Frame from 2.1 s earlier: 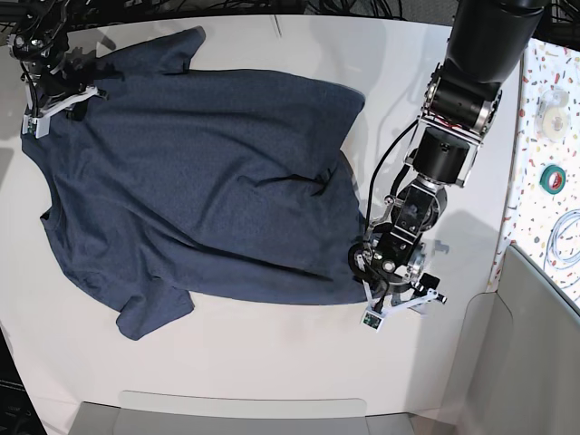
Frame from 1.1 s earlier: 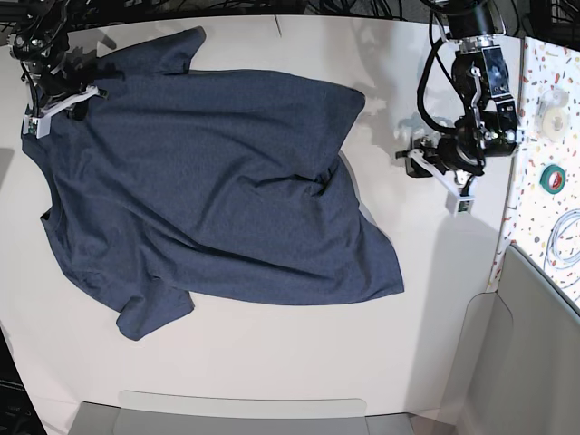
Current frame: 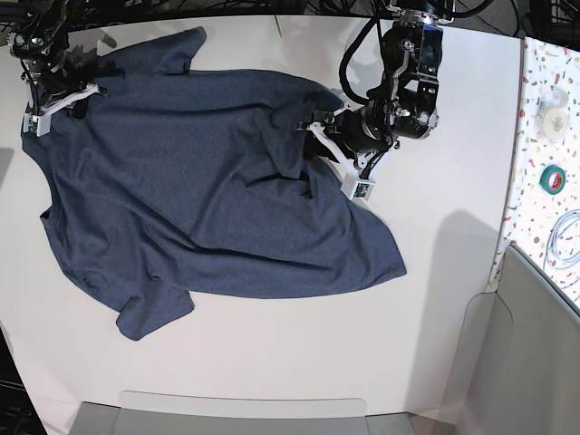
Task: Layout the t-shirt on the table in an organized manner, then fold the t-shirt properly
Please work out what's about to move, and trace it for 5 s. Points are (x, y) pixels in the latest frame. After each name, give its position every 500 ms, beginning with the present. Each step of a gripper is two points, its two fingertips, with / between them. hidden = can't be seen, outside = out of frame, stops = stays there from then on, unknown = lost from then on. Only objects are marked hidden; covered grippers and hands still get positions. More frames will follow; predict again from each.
robot's left gripper: (323, 146)/(301, 143) (371, 152)/(371, 152) (409, 128)/(402, 128) (385, 86)/(365, 85) (359, 94)/(341, 94) (350, 100)/(333, 103) (387, 102)/(368, 110) (337, 92)/(318, 98) (311, 132)/(309, 132) (234, 132)/(231, 132) (185, 121)/(183, 120)

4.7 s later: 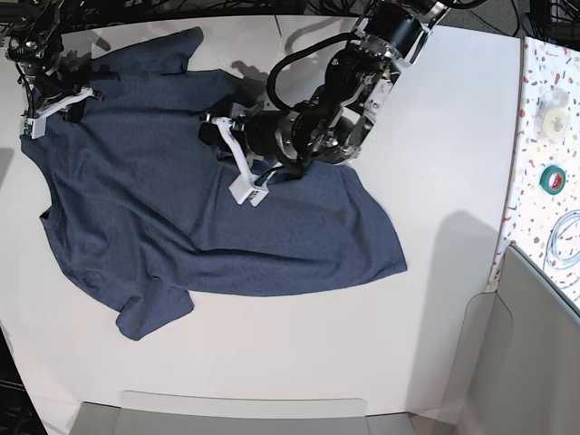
navy blue t-shirt: (195, 191) (193, 191) (192, 191) (192, 191) (192, 191) (192, 191) (198, 191) (207, 187) (226, 181) stops
robot's left gripper: (205, 130)/(202, 129) (194, 123)/(173, 115) (261, 156)/(238, 157) (309, 116)/(287, 115) (291, 131)/(269, 132) (298, 144)/(276, 149) (322, 154)/(321, 154) (353, 164)/(352, 164) (398, 170)/(397, 170) (416, 161)/(393, 160) (412, 98)/(407, 98)

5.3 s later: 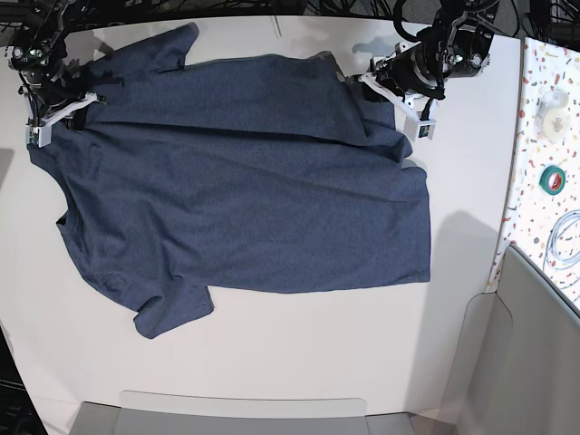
navy blue t-shirt: (228, 179) (230, 177) (235, 175) (248, 171) (258, 169) stops
robot's left gripper: (369, 91)/(366, 92) (396, 98)/(393, 98) (427, 89)/(424, 89) (459, 78)/(457, 79) (447, 61)/(444, 61) (443, 60)/(440, 60) (441, 65)/(438, 65) (441, 66)/(438, 66) (464, 84)/(444, 89) (502, 79)/(490, 94) (477, 46)/(466, 60)
robot's right gripper: (88, 112)/(88, 112) (87, 111)/(86, 111) (79, 118)/(79, 118) (45, 93)/(45, 93) (61, 66)/(52, 63) (93, 53)/(70, 50) (106, 74)/(89, 67) (111, 62)/(97, 57) (109, 52)/(108, 52) stops

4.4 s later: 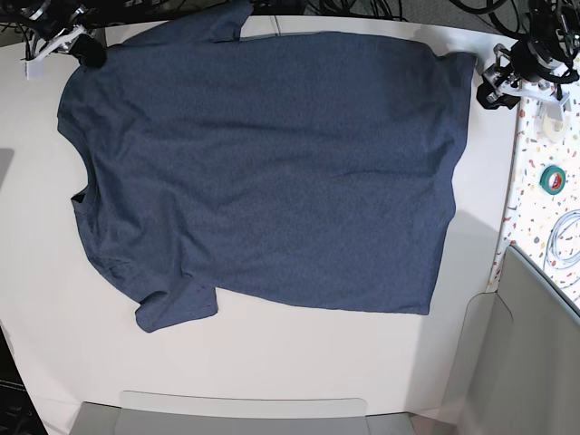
navy blue t-shirt: (258, 169) (258, 169) (258, 169) (256, 171) (254, 172) (253, 178) (254, 199) (255, 204) stops
robot's left gripper: (497, 83)/(482, 97) (488, 47)/(478, 62) (458, 58)/(447, 71) (462, 66)/(462, 67) (461, 84)/(460, 84) (467, 117)/(466, 118) (477, 149)/(476, 149) (466, 155)/(465, 155) (469, 155)/(460, 165) (510, 157)/(500, 169) (512, 142)/(500, 152)
robot's right gripper: (108, 54)/(107, 53) (108, 54)/(107, 54) (106, 55)/(106, 55) (105, 56)/(104, 55) (95, 53)/(94, 53) (88, 91)/(86, 91) (86, 130)/(85, 130) (89, 139)/(88, 139) (102, 140)/(90, 136) (102, 159)/(82, 155) (175, 105)/(159, 103)

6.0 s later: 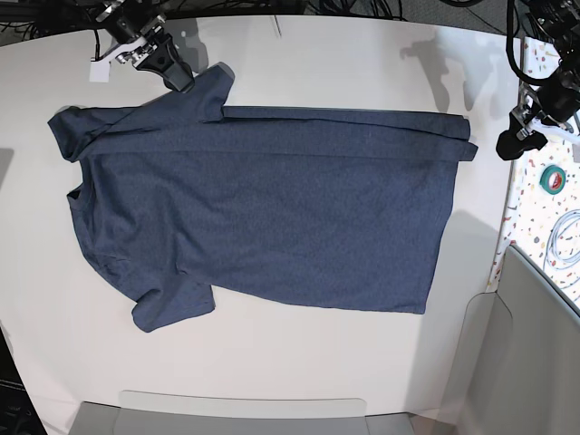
robot's left gripper: (510, 142)/(499, 152) (510, 141)/(499, 151) (510, 142)/(499, 152) (510, 142)/(499, 152) (509, 141)/(498, 151) (510, 141)/(498, 151) (510, 141)/(499, 151) (510, 141)/(498, 151) (490, 140)/(478, 150) stops
robot's right gripper: (194, 83)/(189, 74) (167, 94)/(161, 79) (185, 111)/(172, 95) (213, 93)/(197, 78) (233, 93)/(214, 81) (229, 81)/(220, 76) (222, 125)/(220, 124) (227, 183)/(226, 182) (214, 226)/(213, 225) (221, 206)/(220, 205) (186, 224)/(163, 204)

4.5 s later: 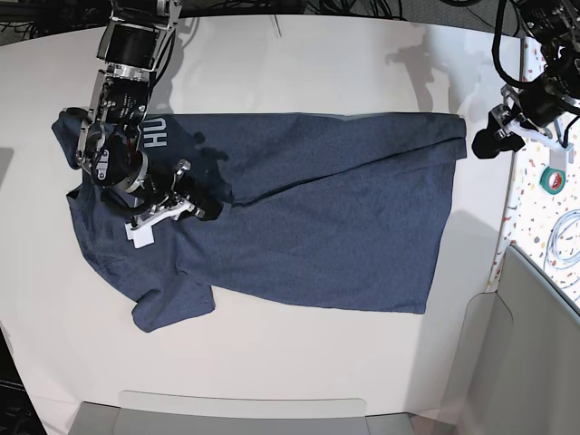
robot's left gripper: (487, 140)/(475, 149) (487, 139)/(475, 148) (488, 139)/(475, 147) (488, 139)/(476, 148) (485, 140)/(478, 146) (485, 140)/(478, 146) (485, 140)/(477, 145) (425, 120)/(415, 122) (450, 132)/(441, 134) (455, 133)/(445, 134) (455, 113)/(445, 113)
robot's right gripper: (221, 206)/(220, 205) (186, 224)/(163, 204) (181, 164)/(159, 146) (152, 150)/(127, 134) (116, 141)/(107, 137) (92, 132)/(91, 131) (75, 118)/(74, 118) (71, 122)/(70, 122) (66, 124)/(65, 124) (56, 127)/(56, 127) (48, 123)/(47, 123)

